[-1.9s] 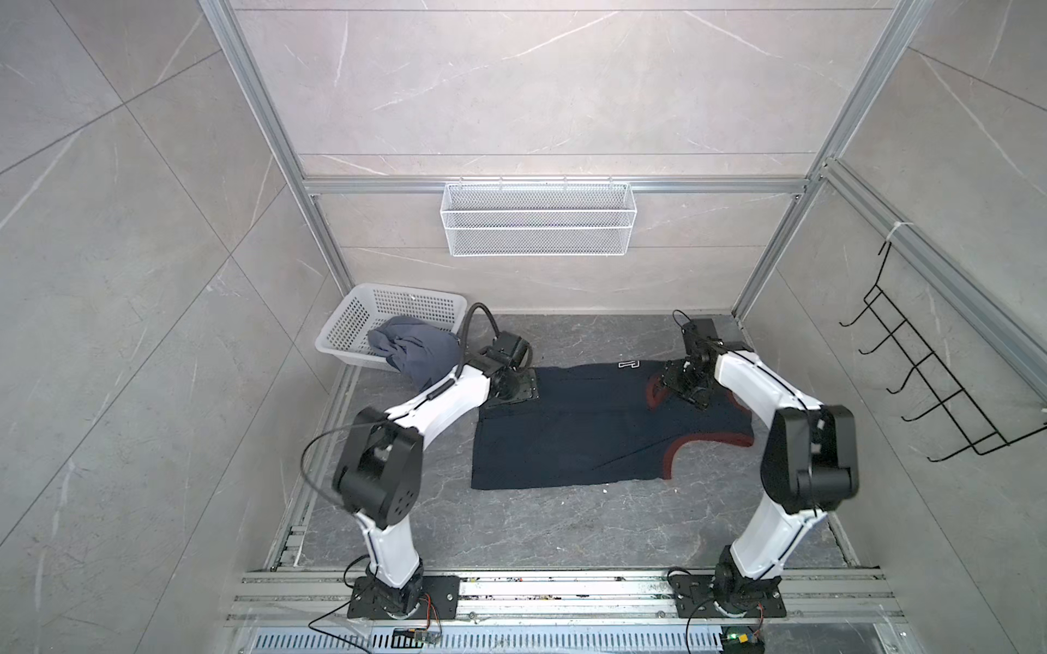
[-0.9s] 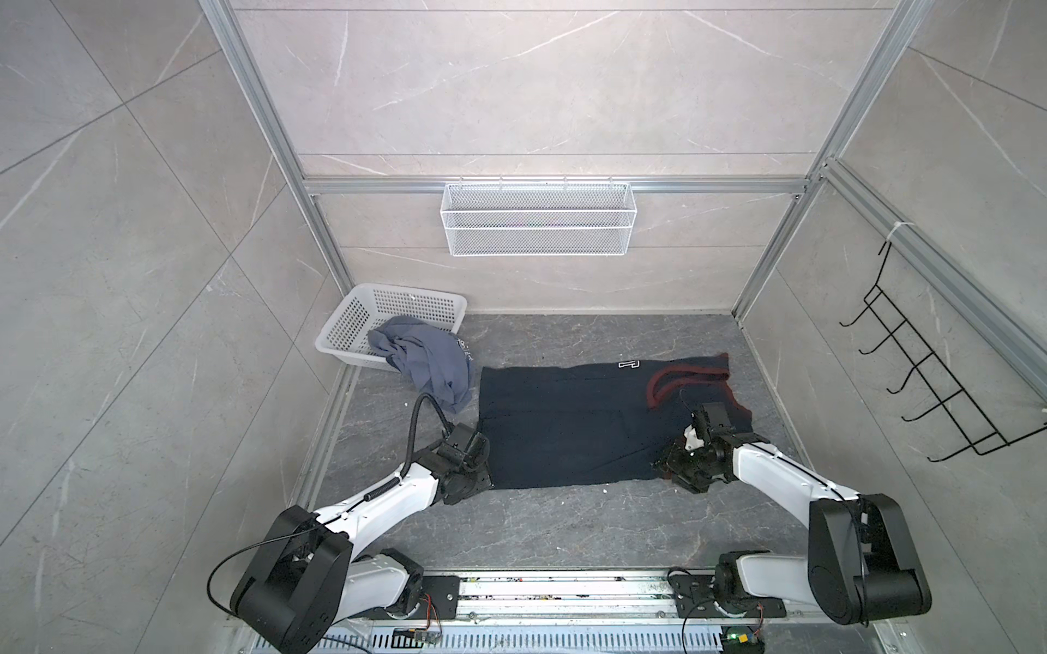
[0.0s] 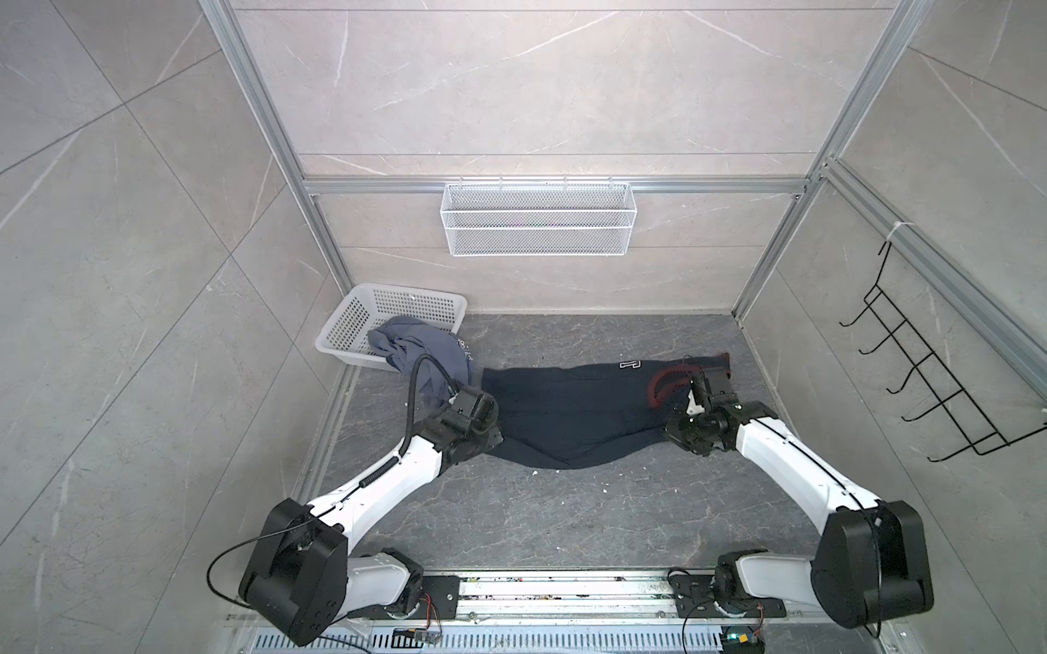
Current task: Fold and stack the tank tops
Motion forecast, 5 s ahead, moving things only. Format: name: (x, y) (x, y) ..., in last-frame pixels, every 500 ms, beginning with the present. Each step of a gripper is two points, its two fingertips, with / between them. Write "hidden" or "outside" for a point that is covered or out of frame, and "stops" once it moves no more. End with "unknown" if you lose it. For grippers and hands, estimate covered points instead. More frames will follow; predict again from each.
robot's left gripper: (491, 437)/(491, 437) (483, 396)/(483, 396) (483, 385)/(483, 385) (473, 377)/(495, 368) (502, 396)/(525, 390) (499, 398)/(521, 391) stops
robot's right gripper: (666, 435)/(668, 436) (655, 389)/(657, 390) (650, 384)/(652, 385) (651, 374)/(673, 384) (707, 409)/(727, 426) (716, 417)/(731, 433) (730, 406)/(733, 408) (724, 389)/(737, 402) (736, 384)/(755, 399) (726, 413)/(744, 425) (739, 410)/(739, 410)

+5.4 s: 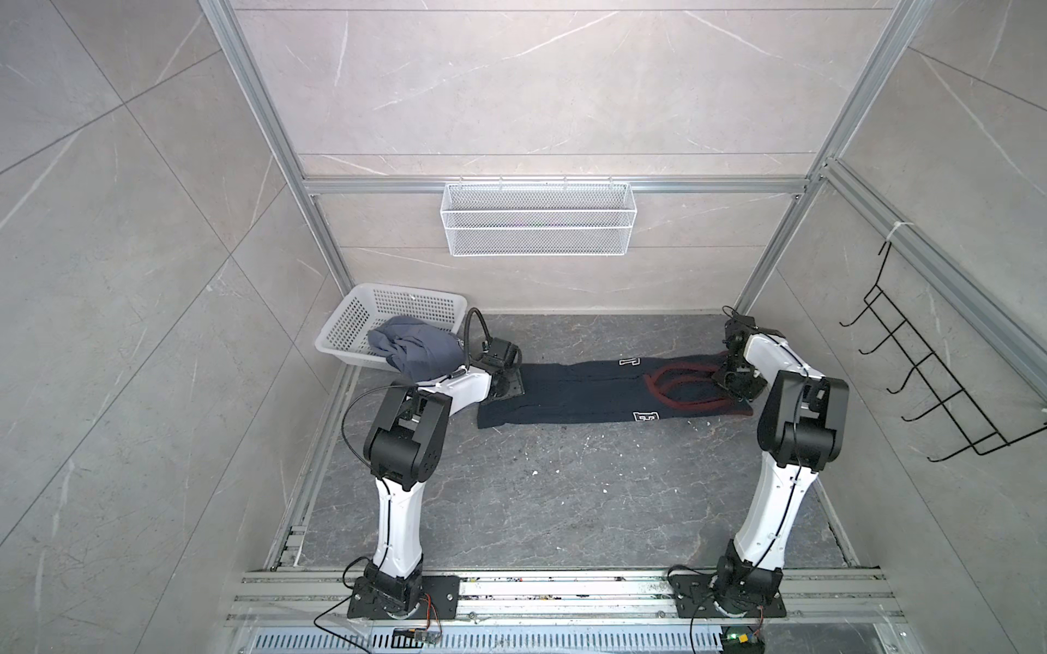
navy tank top with red trim: (612, 391) (610, 392) (607, 392) (606, 392) (597, 405) (582, 430) (576, 437) (576, 437) (576, 439) stops
robot's left gripper: (494, 395)/(516, 388) (493, 395)/(515, 388) (485, 386)/(509, 380) (498, 392)/(521, 388) (505, 429)/(530, 427) (528, 510)/(557, 510) (519, 483)/(548, 483) (518, 486)/(544, 489) (549, 514)/(576, 520) (548, 524)/(577, 529) (522, 538)/(552, 538)
robot's right gripper: (735, 398)/(739, 400) (733, 400)/(759, 413) (705, 386)/(733, 405) (646, 394)/(673, 407) (647, 383)/(674, 391) (603, 378)/(628, 376) (609, 374)/(637, 375) (595, 409)/(622, 413) (576, 396)/(601, 396) (561, 381)/(587, 378) (608, 419)/(638, 421)

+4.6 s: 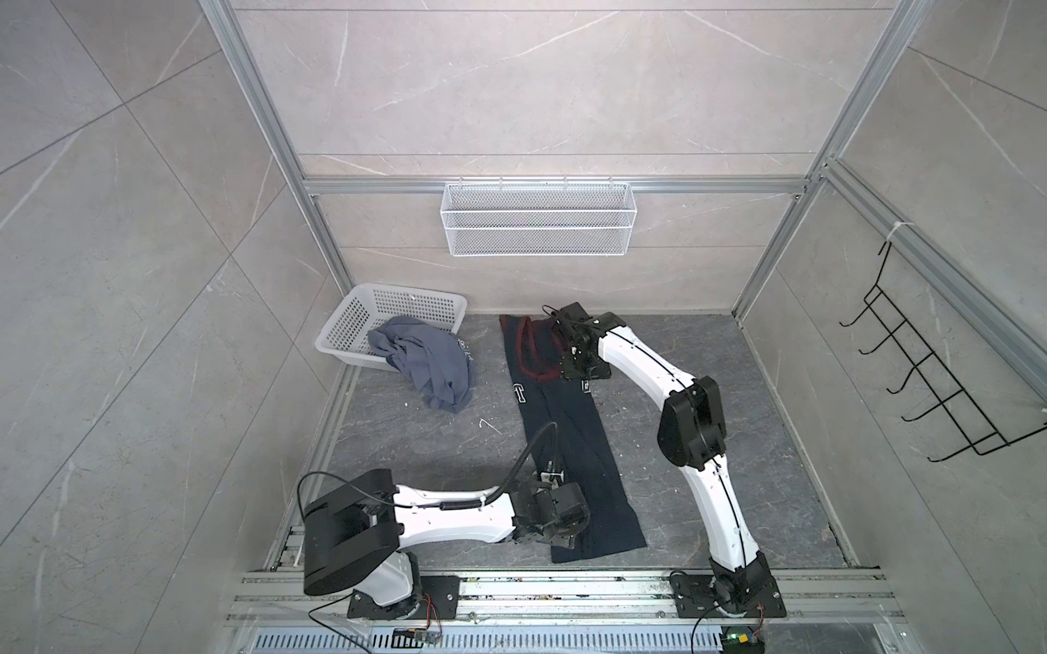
navy tank top with red trim: (568, 440) (568, 440) (568, 440) (568, 440) (567, 437) (562, 423) (553, 392) (551, 384) stops
robot's left gripper: (540, 526)/(570, 531) (524, 539)/(554, 539) (540, 547)/(564, 547) (552, 557)/(566, 557) (557, 557)/(561, 557) (554, 507)/(555, 507) (540, 416)/(541, 416) (528, 384)/(530, 383) (522, 377)/(528, 374) (503, 379)/(522, 371) (516, 382)/(533, 379)
robot's right gripper: (567, 378)/(594, 375) (615, 443)/(644, 445) (631, 514)/(656, 520) (634, 539)/(652, 545) (632, 544)/(636, 545) (622, 496)/(623, 496) (598, 407)/(598, 408) (577, 372)/(577, 372) (570, 362)/(575, 363) (572, 371)/(591, 372) (576, 402)/(594, 404)

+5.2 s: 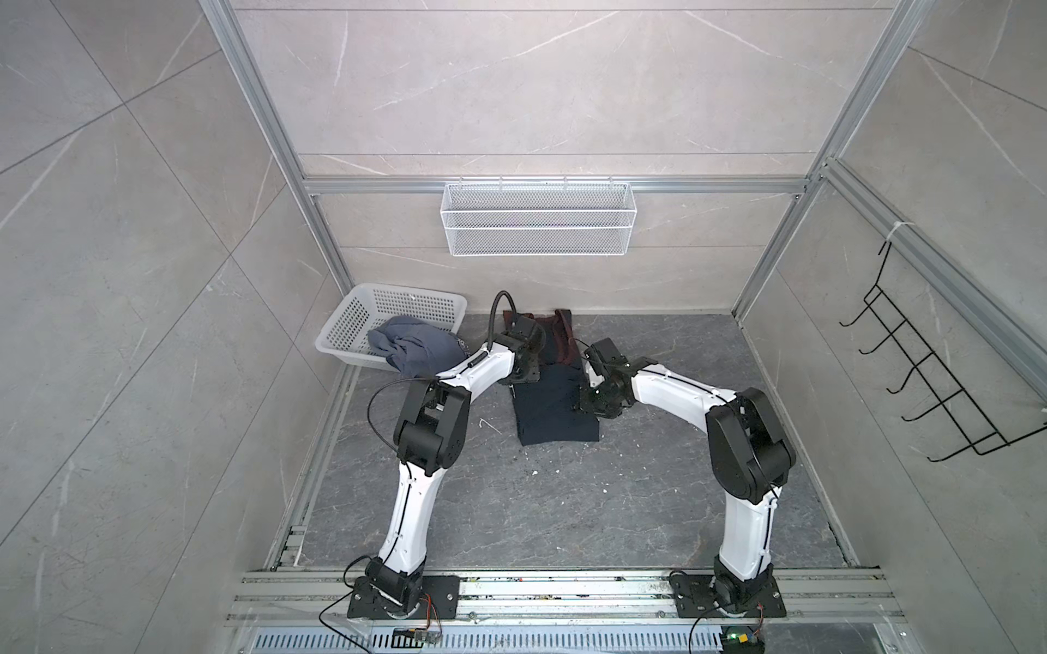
robot's left gripper: (516, 379)/(530, 377) (524, 373)/(524, 373) (516, 361)/(516, 361) (508, 362)/(522, 360) (492, 393)/(516, 386) (515, 434)/(534, 423) (523, 439)/(532, 433) (525, 441)/(528, 439) (533, 455)/(533, 455) (539, 428)/(539, 428) (531, 375)/(531, 375)
robot's right gripper: (573, 410)/(591, 412) (571, 414)/(589, 417) (576, 420)/(595, 422) (578, 419)/(596, 421) (586, 415)/(604, 421) (586, 434)/(601, 442) (582, 432)/(594, 439) (588, 441)/(590, 442) (598, 462)/(598, 462) (605, 434)/(606, 435) (596, 380)/(596, 381)

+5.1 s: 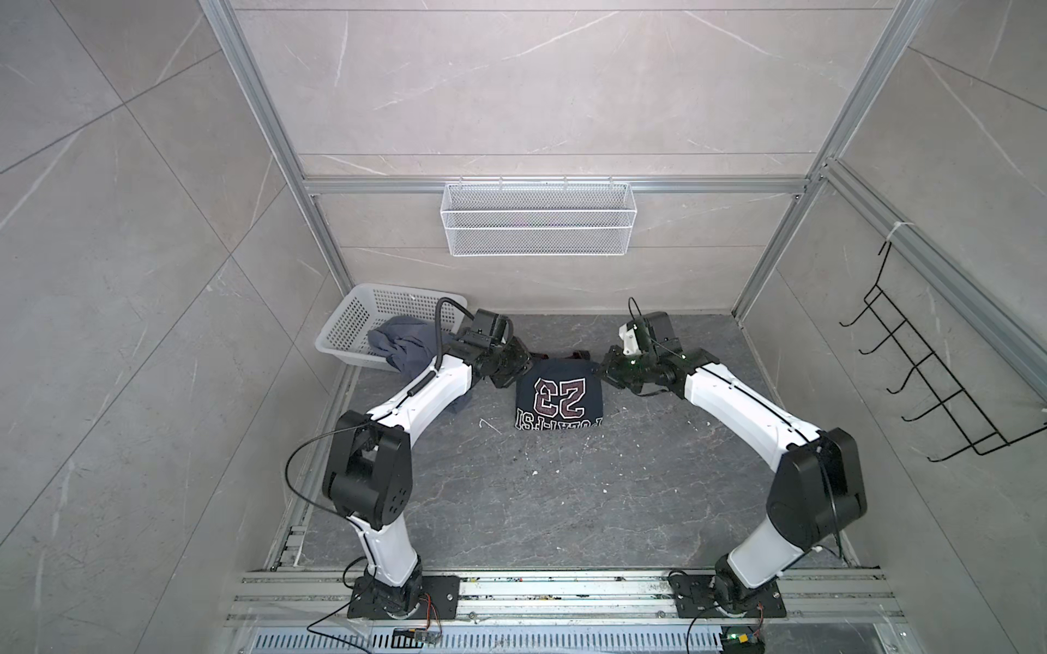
navy tank top with red trim: (560, 391) (554, 374) (552, 364) (553, 361) (552, 360) (551, 360) (551, 361) (551, 361) (587, 365) (659, 356) (667, 355)
robot's left gripper: (532, 367)/(532, 367) (531, 339)/(531, 339) (530, 331)/(539, 322) (516, 334)/(532, 323) (544, 340)/(557, 333) (530, 342)/(541, 335) (504, 340)/(527, 330) (472, 382)/(502, 370) (461, 393)/(492, 381) (459, 397)/(490, 384) (449, 400)/(481, 387)
robot's right gripper: (594, 372)/(595, 373) (586, 345)/(587, 345) (585, 332)/(594, 338) (577, 339)/(593, 345) (568, 344)/(584, 348) (581, 349)/(596, 354) (575, 347)/(604, 351) (533, 362)/(568, 359) (573, 375)/(606, 370) (643, 365)/(678, 358) (579, 366)/(611, 361)

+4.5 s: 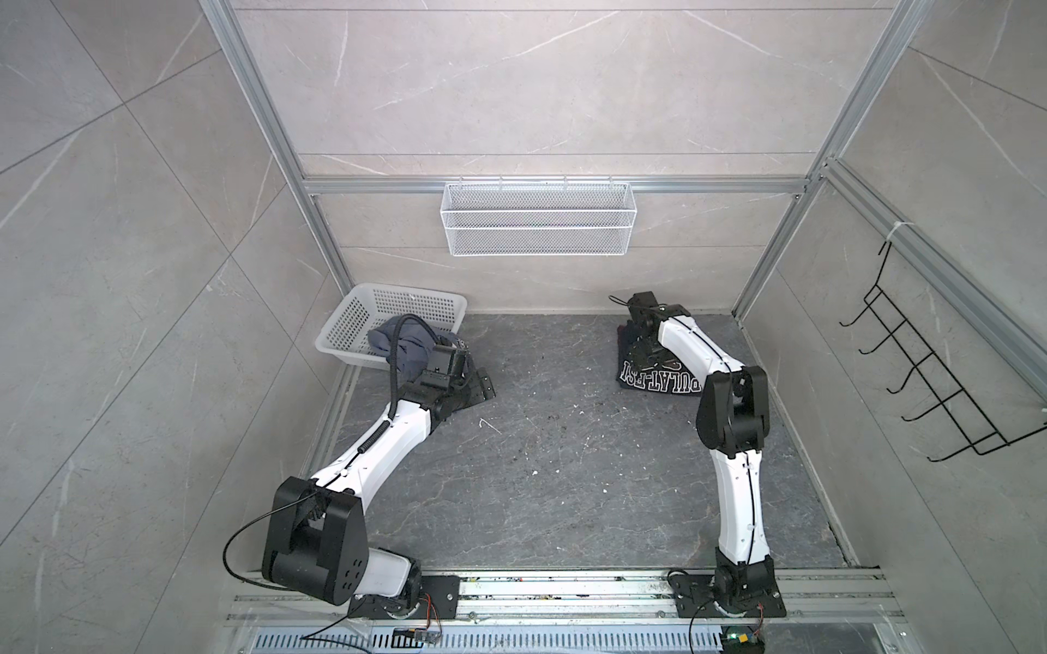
navy tank top with red trim: (659, 356) (667, 355) (674, 354) stops
grey-blue tank top: (427, 358) (427, 358) (427, 358) (427, 358) (428, 359) (432, 361) (439, 360) (506, 345) (595, 455) stops
robot's left gripper: (459, 397)/(490, 384) (449, 400)/(481, 387) (444, 405)/(477, 392) (437, 404)/(471, 391) (415, 367)/(447, 353) (411, 359)/(428, 351) (424, 340)/(424, 340) (531, 274)/(531, 274) (558, 381)/(588, 389) (488, 407)/(518, 399) (504, 425)/(519, 420)
robot's right gripper: (643, 365)/(678, 357) (579, 366)/(611, 361) (594, 372)/(622, 374) (612, 373)/(642, 377) (596, 380)/(630, 382) (611, 428)/(646, 429) (614, 434)/(649, 435) (620, 429)/(656, 431) (653, 416)/(692, 425) (624, 441)/(661, 447) (606, 443)/(633, 447)

